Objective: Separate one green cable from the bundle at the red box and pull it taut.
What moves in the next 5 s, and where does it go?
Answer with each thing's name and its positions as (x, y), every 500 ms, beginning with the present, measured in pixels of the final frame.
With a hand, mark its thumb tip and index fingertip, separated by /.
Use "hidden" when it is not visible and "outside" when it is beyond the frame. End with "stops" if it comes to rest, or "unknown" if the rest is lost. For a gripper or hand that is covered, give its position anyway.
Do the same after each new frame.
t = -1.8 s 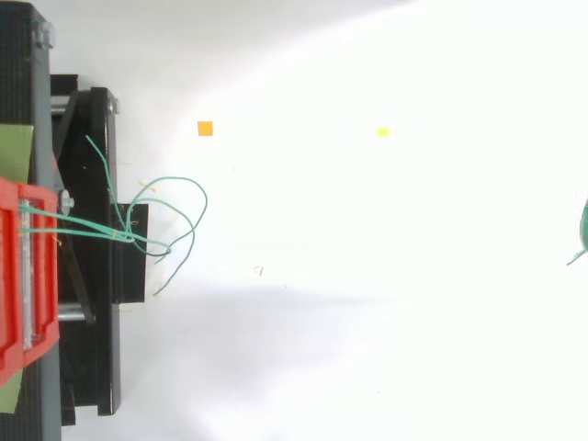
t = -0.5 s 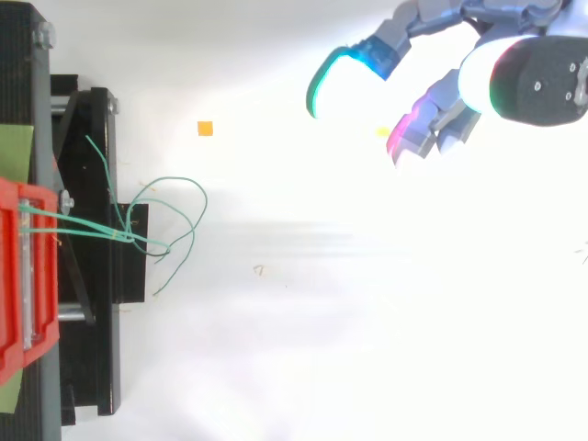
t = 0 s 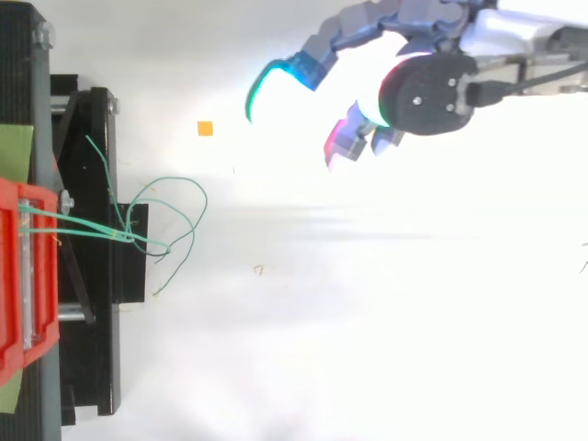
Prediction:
green cable: (108, 225) (108, 225) (108, 225) (108, 225) (108, 225) (110, 229) (111, 234) (113, 243) (117, 256) (120, 276) (123, 290)
green cable: (134, 230) (134, 230) (134, 230) (134, 230) (134, 230) (134, 236) (135, 240) (136, 250) (136, 263) (137, 285) (139, 302)
green cable: (129, 239) (129, 239) (129, 239) (129, 239) (129, 239) (129, 245) (129, 249) (129, 260) (130, 275) (131, 297) (132, 314)
robot hand: (366, 98)/(268, 119) (238, 99)/(171, 129) (214, 143)/(154, 156) (191, 186)/(138, 183) (167, 230)/(121, 210) (156, 263)/(111, 235) (152, 273)/(107, 243) (147, 287)/(101, 258) (142, 306)/(94, 277) (142, 336)/(91, 303) (143, 350)/(96, 322)

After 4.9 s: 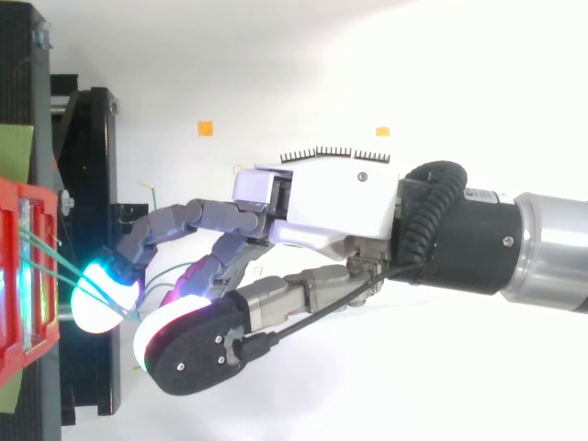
green cable: (122, 289) (125, 292) (128, 295) (131, 296) (136, 296) (142, 296) (142, 291) (146, 279) (149, 267) (151, 257) (150, 247)
green cable: (138, 301) (141, 303) (145, 304) (150, 304) (155, 303) (163, 303) (163, 299) (166, 286) (170, 274) (172, 264) (170, 255)
green cable: (131, 313) (135, 315) (139, 316) (144, 317) (149, 316) (157, 316) (157, 312) (161, 297) (166, 282) (167, 270) (166, 259)
robot hand: (142, 352)/(95, 322) (144, 344)/(101, 325) (145, 337)/(107, 328) (148, 334)/(114, 331) (152, 334)/(123, 335) (156, 330)/(137, 349) (153, 315)/(143, 349) (159, 285)/(151, 333) (164, 255)/(159, 318) (169, 226)/(162, 306) (163, 197)/(155, 297)

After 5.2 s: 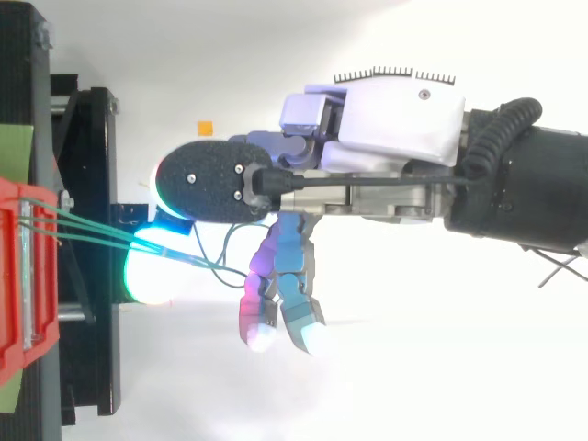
green cable: (149, 243) (149, 233) (149, 223) (153, 224) (154, 224) (155, 224) (158, 221) (159, 216) (160, 205) (162, 202) (172, 196)
green cable: (169, 252) (170, 241) (170, 231) (175, 232) (176, 232) (177, 232) (180, 227) (181, 222) (182, 209) (183, 207) (193, 199)
green cable: (164, 255) (165, 243) (165, 234) (171, 236) (172, 236) (174, 236) (176, 234) (177, 230) (178, 219) (180, 216) (189, 210)
robot hand: (159, 185)/(151, 293) (157, 154)/(150, 282) (161, 236)/(153, 279) (164, 133)/(160, 277) (161, 153)/(162, 278) (157, 173)/(164, 278) (158, 225)/(169, 278) (161, 233)/(172, 273) (165, 229)/(174, 260) (168, 230)/(178, 254) (188, 228)/(195, 239)

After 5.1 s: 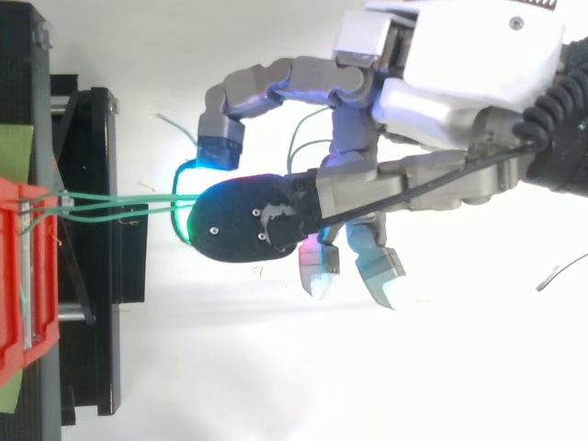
robot hand: (193, 228)/(198, 235) (202, 240)/(207, 234) (209, 250)/(211, 227) (207, 245)/(219, 232) (207, 246)/(220, 235) (210, 255)/(220, 234) (215, 261)/(222, 232) (215, 255)/(222, 227) (215, 250)/(221, 223) (220, 267)/(222, 224) (216, 252)/(222, 223)

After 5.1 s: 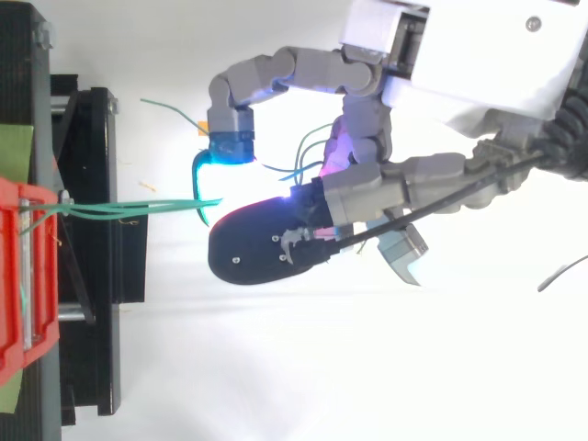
green cable: (203, 201) (203, 201) (203, 201) (203, 202) (194, 204) (150, 211) (130, 218) (126, 225) stops
green cable: (199, 207) (199, 207) (199, 207) (199, 208) (190, 212) (141, 224) (121, 231) (121, 234) (135, 248) stops
robot hand: (214, 248)/(221, 223) (220, 260)/(222, 224) (205, 232)/(220, 223) (211, 247)/(222, 225) (215, 256)/(223, 226) (210, 243)/(226, 227) (209, 242)/(227, 228) (210, 248)/(226, 227) (215, 245)/(231, 220) (222, 245)/(237, 214) (223, 248)/(237, 212)

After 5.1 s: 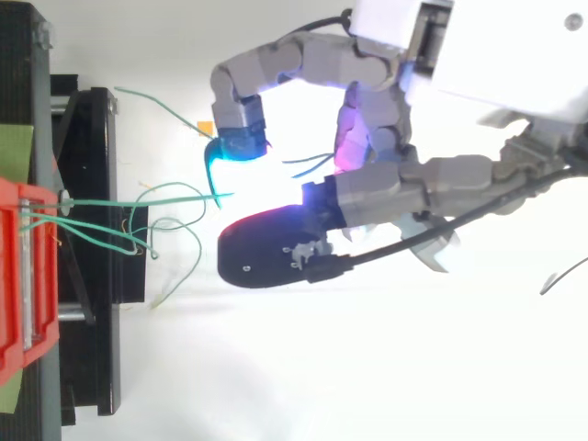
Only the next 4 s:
green cable: (186, 191) (222, 189) (240, 189) (258, 189) (263, 185) (262, 176) (261, 172) stops
robot hand: (223, 249)/(237, 212) (285, 236)/(298, 202) (315, 236)/(323, 205) (346, 237)/(347, 207) (356, 233)/(354, 203) (351, 220)/(350, 186) (348, 211)/(347, 171) (345, 206)/(343, 163) (343, 202)/(340, 155)

